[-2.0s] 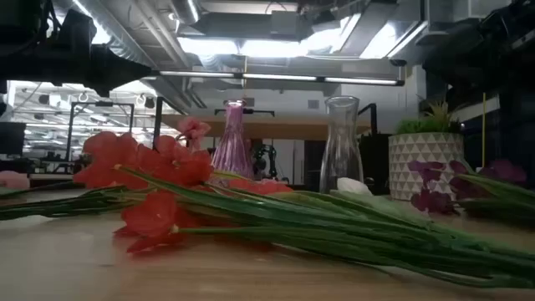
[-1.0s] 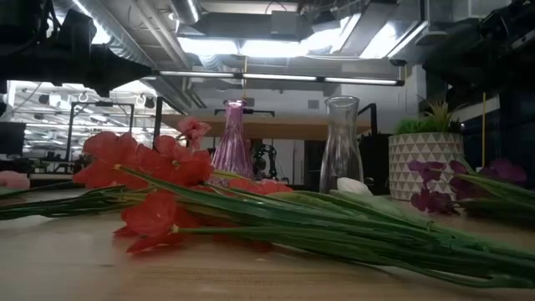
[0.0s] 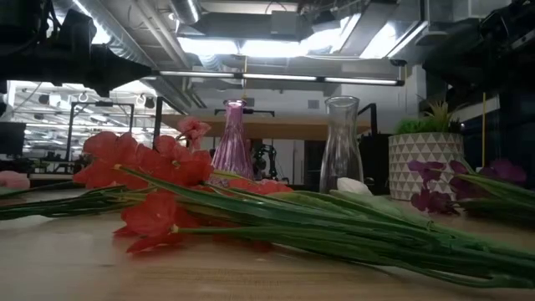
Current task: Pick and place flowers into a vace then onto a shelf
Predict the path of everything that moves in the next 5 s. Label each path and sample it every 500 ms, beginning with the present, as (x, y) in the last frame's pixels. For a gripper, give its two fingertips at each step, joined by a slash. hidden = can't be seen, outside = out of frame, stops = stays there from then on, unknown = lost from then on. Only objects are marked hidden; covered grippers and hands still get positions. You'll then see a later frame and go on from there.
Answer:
robot's left gripper: (150, 72)/(150, 72) (150, 72)/(150, 72) (150, 72)/(150, 72) (150, 72)/(150, 72) (146, 65)/(146, 65) (152, 66)/(152, 65) (173, 70)/(173, 70) (171, 53)/(171, 53) (171, 59)/(171, 59) (155, 61)/(155, 61) (153, 59)/(153, 59)
robot's right gripper: (425, 63)/(425, 64) (425, 63)/(425, 64) (425, 63)/(425, 64) (424, 63)/(423, 63) (424, 64)/(424, 64) (423, 56)/(423, 56) (408, 55)/(408, 55) (422, 38)/(421, 38) (423, 47)/(423, 48) (429, 39)/(429, 39) (481, 37)/(481, 37)

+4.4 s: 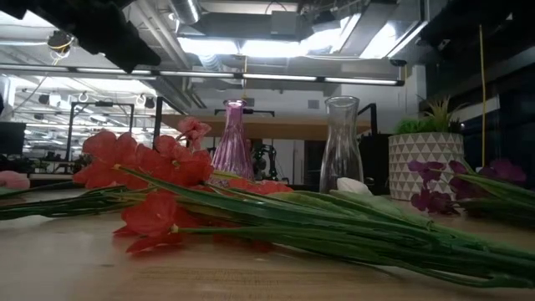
purple flower bunch: (483, 191) (483, 191) (483, 191) (483, 191) (483, 191) (483, 191) (483, 191) (483, 191) (483, 190) (478, 169) (468, 133)
robot's right gripper: (424, 34)/(424, 34) (464, 38)/(464, 38) outside outside outside outside outside (523, 199)/outside (524, 226)/outside outside outside

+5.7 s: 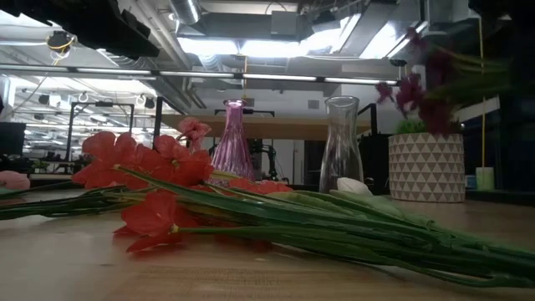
purple flower bunch: (456, 84) (439, 40) (428, 12) (443, 8) (446, 27) (436, 31) (407, 13) (380, 10) (355, 11) (338, 16) (332, 23)
robot's left gripper: (157, 53)/(157, 53) (157, 53)/(157, 53) (161, 56)/(161, 56) (162, 55)/(162, 54) (180, 33)/(180, 33) (188, 41)/(187, 41) (187, 34)/(187, 34) stops
robot's right gripper: (519, 83)/(520, 84) (488, 45)/(488, 46) (474, 21)/(474, 22) (445, 10)/(445, 11) outside outside outside outside outside (325, 1)/(324, 2) (327, 20)/(327, 20)

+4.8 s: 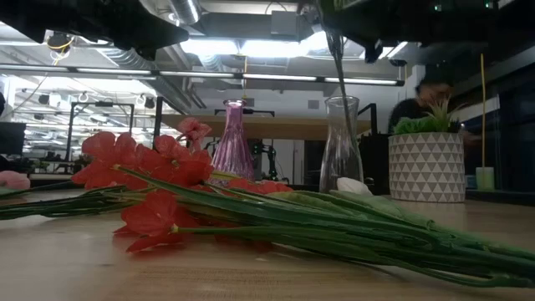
purple flower bunch: (334, 21) (331, 27) (330, 34) (331, 41) (331, 46) (330, 48) (327, 49) (323, 51) stops
robot's left gripper: (187, 36)/(187, 36) (187, 38)/(187, 37) (186, 41)/(186, 41) (186, 41)/(186, 41) (186, 41)/(186, 40) (186, 41)/(186, 41) (186, 41)/(186, 41) (186, 42)/(186, 42) (185, 45)/(185, 45) (183, 49)/(183, 49) (158, 27)/(158, 27)
robot's right gripper: (324, 21)/(323, 21) (328, 32)/(328, 33) (319, 55)/(319, 56) (329, 59)/(329, 59) (325, 72)/(325, 73) (325, 72)/(325, 75) (323, 68)/(323, 77) (329, 70)/(330, 79) (343, 69)/(344, 79) (364, 41)/(361, 53) (395, 22)/(393, 27)

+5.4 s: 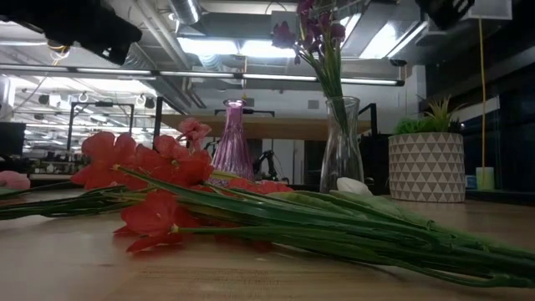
red flower bunch: (272, 214) (272, 214) (272, 214) (272, 214) (272, 214) (273, 214) (277, 214) (269, 209) (243, 192) (241, 138) (277, 66)
robot's right gripper: outside outside (417, 13)/(416, 15) (417, 69)/(399, 106) (380, 186)/(370, 201) (389, 244)/(378, 235) (373, 248)/(370, 236) (375, 249)/(375, 244) (374, 246)/(375, 246) (363, 144)/(363, 145) (382, 67)/(381, 68)

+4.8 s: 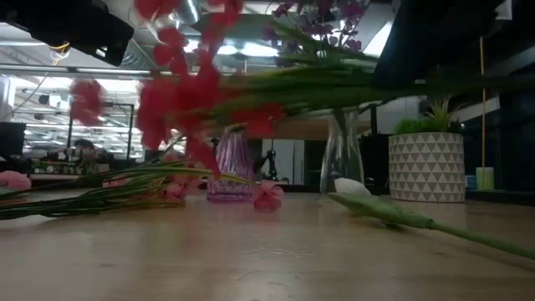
red flower bunch: (263, 86) (306, 43) (410, 38) (386, 29) (382, 10) (361, 10) (351, 11) (339, 18) (338, 26) (333, 37) (329, 43)
robot's left gripper: (130, 31)/(130, 31) (130, 32)/(130, 32) (133, 34)/(132, 34) (154, 45)/(154, 45) (180, 47)/(180, 47) (183, 51)/(183, 51) stops
robot's right gripper: (380, 94)/(380, 95) (383, 49)/(382, 51) (376, 10)/(375, 12) outside/(360, 0) outside outside outside outside (337, 7)/(337, 8) (331, 32)/(331, 32) (328, 40)/(328, 41)

